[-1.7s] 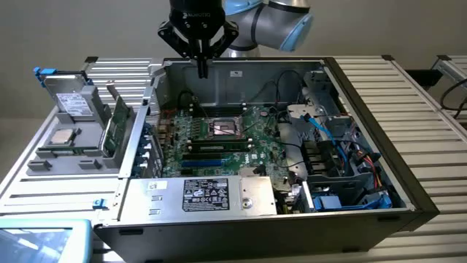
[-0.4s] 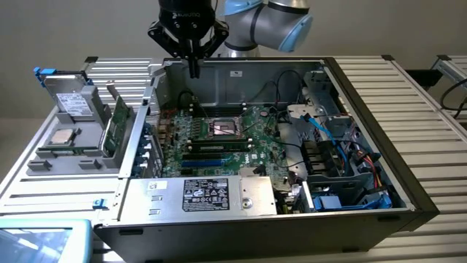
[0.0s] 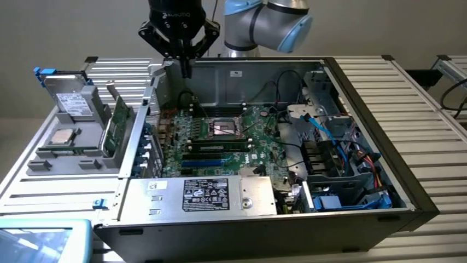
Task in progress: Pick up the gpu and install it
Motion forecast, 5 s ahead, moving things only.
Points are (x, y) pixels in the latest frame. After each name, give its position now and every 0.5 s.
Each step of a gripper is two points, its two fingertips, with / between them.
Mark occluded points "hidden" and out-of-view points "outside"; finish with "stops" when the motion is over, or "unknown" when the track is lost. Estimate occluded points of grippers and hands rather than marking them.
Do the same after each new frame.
gripper: (188, 75)/(187, 75) (178, 75)/(177, 75) (169, 74)/(168, 74) (158, 74)/(157, 74) (146, 74)/(145, 74) (134, 73)/(133, 73) (121, 73)/(121, 73) (109, 73)/(108, 73) (97, 72)/(96, 72) (89, 72)/(88, 72) (89, 72)/(88, 72)

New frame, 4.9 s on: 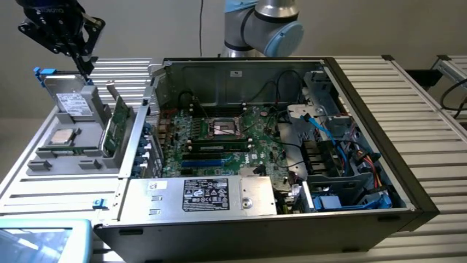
gripper: (89, 72)/(88, 72) (89, 72)/(88, 72) (89, 72)/(88, 72) (93, 72)/(83, 72) (97, 72)/(77, 72) (91, 75)/(70, 76) (89, 80)/(68, 80) (91, 83)/(70, 83) (93, 84)/(73, 84) (94, 88)/(75, 88) (95, 92)/(76, 92)

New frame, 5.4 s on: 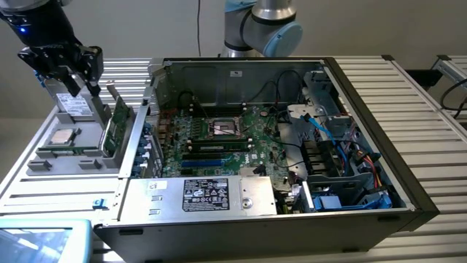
gripper: (97, 94)/(78, 94) (98, 97)/(79, 97) (98, 99)/(80, 99) (99, 102)/(81, 102) (100, 105)/(83, 105) (102, 109)/(84, 108) (104, 111)/(86, 111) (106, 114)/(89, 113) (107, 116)/(90, 116) (110, 118)/(93, 118) (111, 119)/(94, 119)

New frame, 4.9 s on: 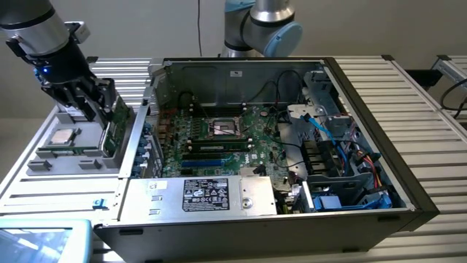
gripper: (111, 119)/(94, 119) (112, 120)/(95, 120) (113, 123)/(96, 123) (114, 124)/(97, 125) (116, 125)/(99, 126) (117, 127)/(101, 128) (119, 129)/(103, 129) (121, 130)/(105, 131) (122, 131)/(106, 131) (121, 131)/(107, 132) (118, 131)/(110, 132)

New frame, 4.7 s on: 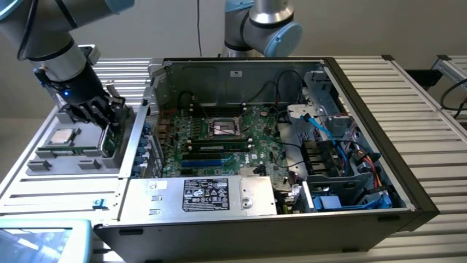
green graphics card: (115, 126) (114, 126) (112, 124) (108, 117) (105, 110) (101, 104) (97, 96) (94, 87) (90, 78) (92, 72) (96, 69)
gripper: (119, 131)/(109, 132) (118, 131)/(111, 132) (117, 128)/(109, 129) (114, 122)/(106, 122) (110, 114)/(102, 115) (106, 107)/(98, 107) (102, 98)/(94, 99) (99, 90)/(90, 90) (96, 80)/(86, 81) (95, 71)/(85, 72) (96, 66)/(86, 67)

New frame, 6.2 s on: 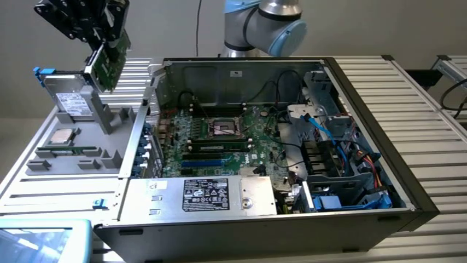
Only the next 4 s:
green graphics card: (107, 60) (117, 61) (127, 62) (136, 64) (144, 65) (151, 66) (159, 67) (166, 69) (179, 70)
gripper: (115, 59)/(104, 59) (124, 60)/(113, 59) (136, 60)/(125, 60) (145, 61)/(134, 60) (152, 61)/(141, 61) (160, 61)/(149, 61) (167, 62)/(156, 61) (175, 62)/(164, 62) (187, 64)/(176, 63)

